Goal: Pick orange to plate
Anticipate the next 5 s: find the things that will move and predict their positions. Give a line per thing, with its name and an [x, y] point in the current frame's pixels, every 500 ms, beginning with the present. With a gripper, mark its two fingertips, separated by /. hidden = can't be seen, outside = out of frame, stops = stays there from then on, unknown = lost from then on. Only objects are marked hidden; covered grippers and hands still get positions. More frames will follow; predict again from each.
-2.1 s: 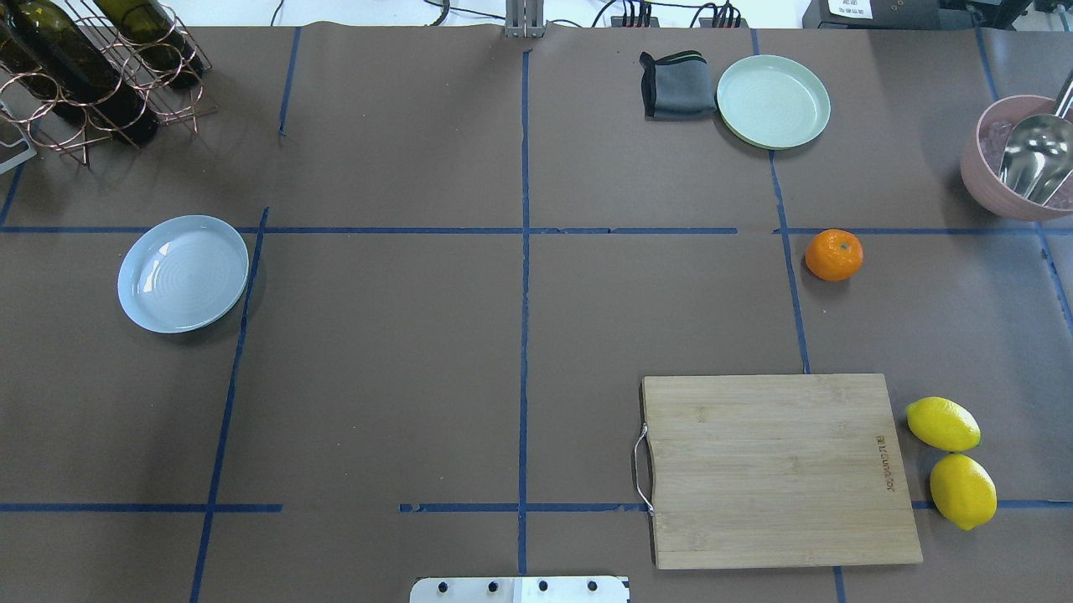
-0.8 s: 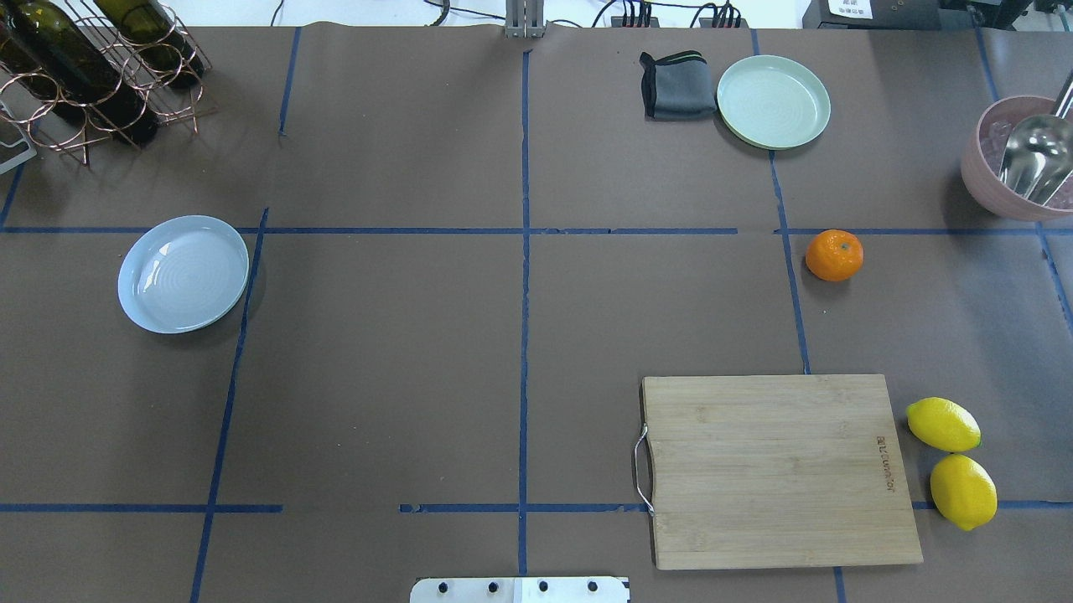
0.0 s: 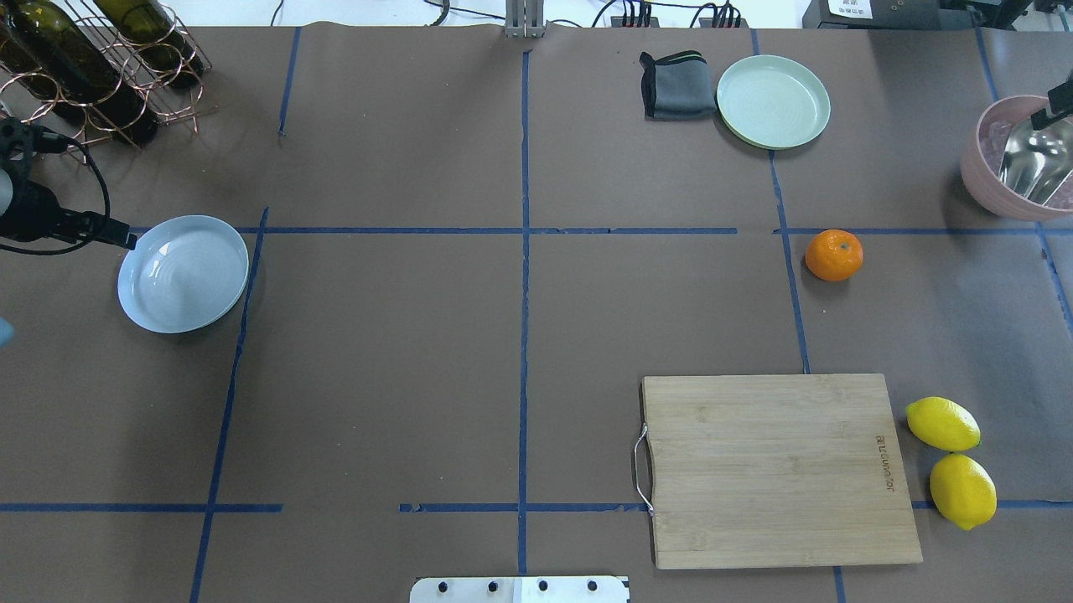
light blue plate: [183, 275] [183, 275] [183, 275] [186, 264] [194, 242] [202, 220] [277, 202] [385, 186] [513, 267] [523, 274] [521, 280]
robot's left gripper: [80, 237]/[134, 244] [101, 251]/[150, 257] [113, 254]/[146, 258] [122, 259]/[150, 263] [141, 262]/[143, 262] [136, 230]/[138, 230] [214, 169]/[216, 169] [379, 226]/[380, 225] [467, 294]/[468, 294] [462, 292]/[464, 292] [434, 278]/[462, 268]
robot's right gripper: [1038, 122]/outside [1027, 104]/outside [1024, 98]/outside [1024, 97]/outside [1024, 95]/outside [972, 97]/[1034, 104] [860, 145]/[922, 148] [813, 178]/[875, 182] [814, 183]/[875, 189] [813, 185]/[874, 190] [806, 206]/[867, 211]

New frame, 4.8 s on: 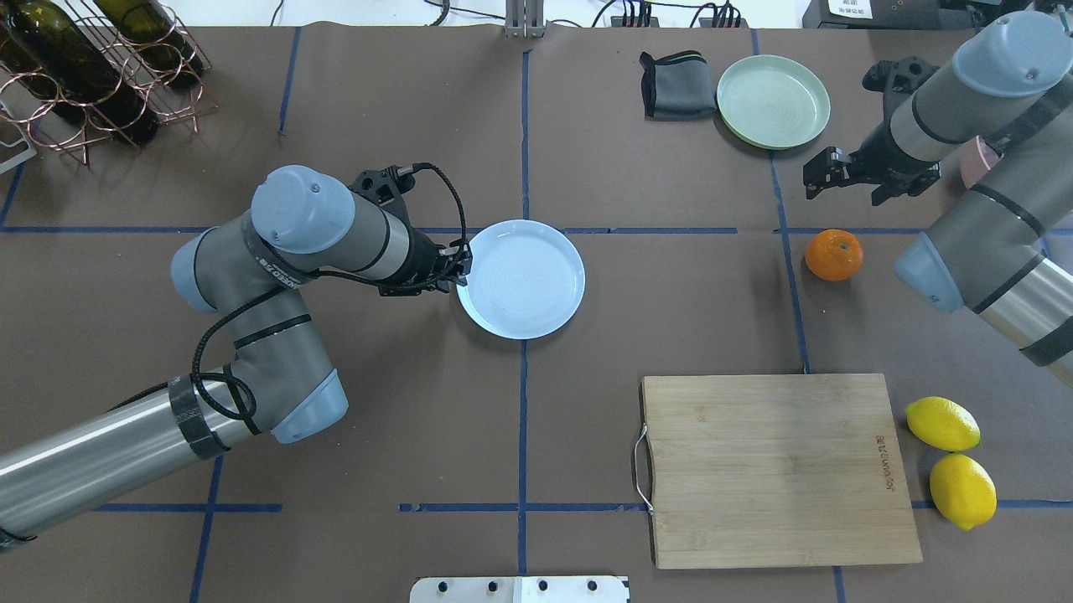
orange: [833, 255] [833, 255] [833, 255] [833, 255] [833, 253] [823, 234] [802, 225] [671, 244] [570, 265] [546, 271] [526, 275]
robot's left gripper: [451, 286]/[461, 282] [415, 271]/[464, 254] [408, 267]/[463, 249] [406, 266]/[461, 247] [404, 263]/[459, 244] [384, 252]/[439, 237] [253, 186]/[310, 180] [74, 126]/[134, 136] [19, 99]/[79, 114] [2, 109]/[62, 122] outside/[55, 136]
robot's right gripper: [811, 192]/[872, 198] [805, 223]/[866, 228] [810, 237]/[871, 241] [805, 249]/[865, 253] [806, 253]/[866, 256] [805, 243]/[853, 245] [753, 202]/[802, 209] [631, 217]/[680, 227] [542, 265]/[590, 270] [517, 280]/[564, 283] [504, 263]/[565, 270]

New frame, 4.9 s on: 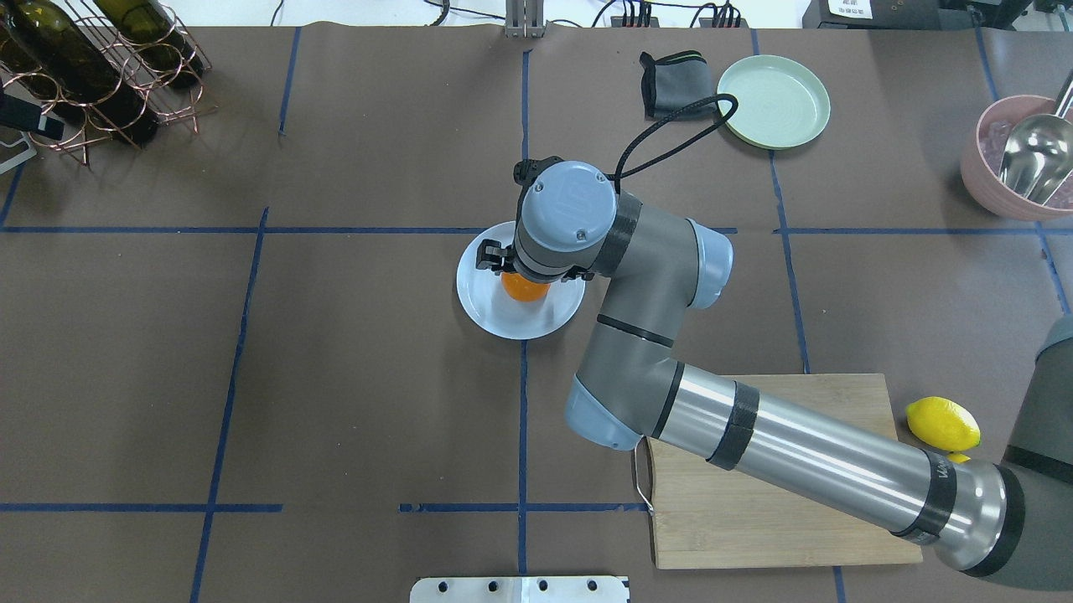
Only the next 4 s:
robot's left gripper: outside/[57, 132] outside/[25, 164] outside outside outside outside outside outside outside
robot's right gripper: [503, 268]/[563, 275] [563, 215]/[629, 222] [758, 157]/[831, 148] [961, 146]/[1033, 133] outside outside outside outside outside

